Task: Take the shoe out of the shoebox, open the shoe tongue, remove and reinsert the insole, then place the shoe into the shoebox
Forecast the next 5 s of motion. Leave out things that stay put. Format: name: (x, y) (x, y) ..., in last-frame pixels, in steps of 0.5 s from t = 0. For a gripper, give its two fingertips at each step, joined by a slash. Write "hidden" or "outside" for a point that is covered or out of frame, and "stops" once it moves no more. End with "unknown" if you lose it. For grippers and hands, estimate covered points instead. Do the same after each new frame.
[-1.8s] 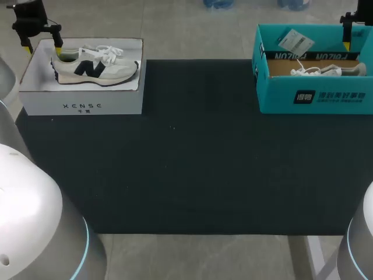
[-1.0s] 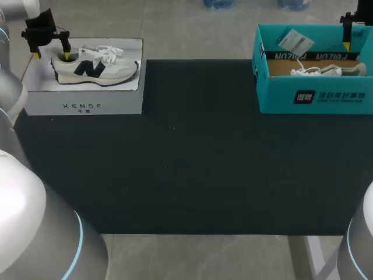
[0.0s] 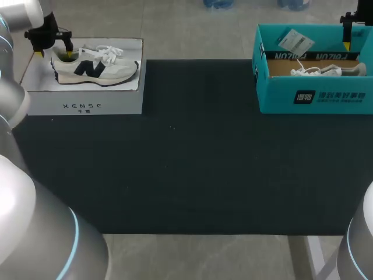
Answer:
white sneaker with black logo: (94, 66) (94, 66) (94, 66) (94, 66) (91, 70) (87, 55) (83, 25) (80, 17) (84, 22) (102, 37) (118, 49)
robot's left gripper: (69, 56)/(45, 56) (67, 56)/(43, 56) (67, 57)/(44, 57) (61, 58)/(51, 58) (54, 59)/(52, 59) (49, 42)/(47, 42) (40, 7)/(38, 7) outside outside (60, 21)/(58, 22) (69, 35)/(67, 35)

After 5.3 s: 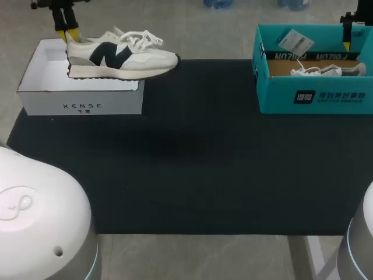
white sneaker with black logo: (121, 57) (135, 74) (159, 94) (171, 106) (184, 118) (197, 129) (197, 130) (196, 123) (196, 122) (202, 133) (204, 149)
robot's left gripper: (73, 43)/(71, 44) (85, 58)/(83, 58) (106, 73)/(104, 73) (134, 87)/(132, 87) (141, 92)/(138, 92) (146, 97)/(143, 96) (146, 97)/(144, 96) (140, 99)/(137, 99) (139, 107)/(136, 108) (146, 120)/(143, 121) (156, 140)/(154, 140)

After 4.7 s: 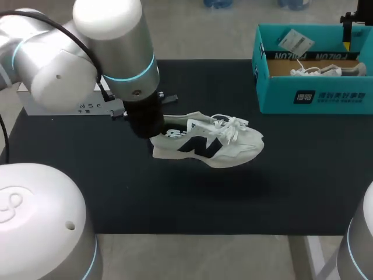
white sneaker with black logo: (206, 140) (202, 155) (202, 164) stops
robot's left gripper: (153, 126)/(150, 127) (155, 146)/(153, 147) (155, 155)/(153, 156) (161, 153)/(153, 155) (151, 132)/(125, 151) (132, 129)/(111, 155) (130, 130)/(111, 157) (119, 134)/(105, 164) (111, 140)/(99, 168) (109, 149)/(100, 175) (115, 153)/(106, 179)

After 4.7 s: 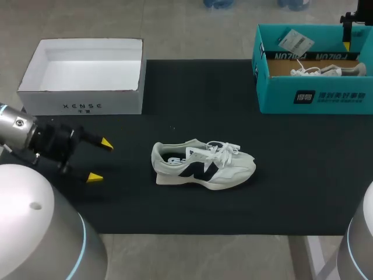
robot's left gripper: (111, 151)/(102, 177) (120, 153)/(112, 178) (139, 153)/(132, 178) (148, 155)/(142, 179) (158, 155)/(152, 179) (163, 157)/(157, 180) (164, 158)/(160, 181) stops
robot's right gripper: (349, 50)/outside (349, 50)/outside (349, 50)/outside (349, 50)/outside (349, 50)/outside (349, 50)/outside (349, 50)/outside (349, 50)/outside (348, 49)/outside (303, 60)/(333, 65) (265, 91)/(294, 98)

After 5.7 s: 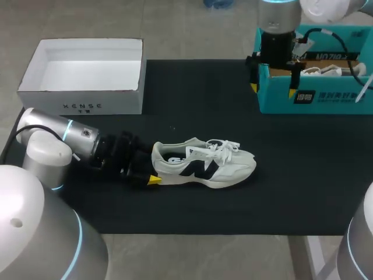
robot's right gripper: (257, 92)/(286, 97) (215, 114)/(245, 116) (192, 133)/(221, 133) (177, 142)/(206, 140) (176, 150)/(203, 146) (184, 159)/(210, 154) (193, 157)/(213, 153) (217, 149)/(219, 149) (213, 145)/(223, 144) (216, 138)/(217, 138) (236, 144)/(238, 144)

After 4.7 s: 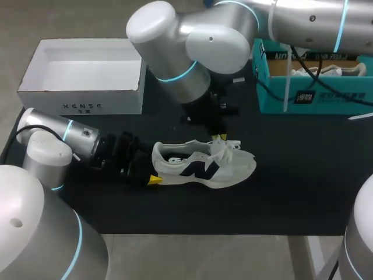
robot's right gripper: (222, 140)/(224, 139) (243, 146)/(244, 146) (234, 138)/(245, 139) (211, 132)/(244, 129) (207, 139)/(234, 123) (199, 143)/(214, 120) (190, 147)/(193, 122) (193, 146)/(195, 122) (189, 141)/(191, 133) (191, 146)/(191, 146) (188, 151)/(188, 150)

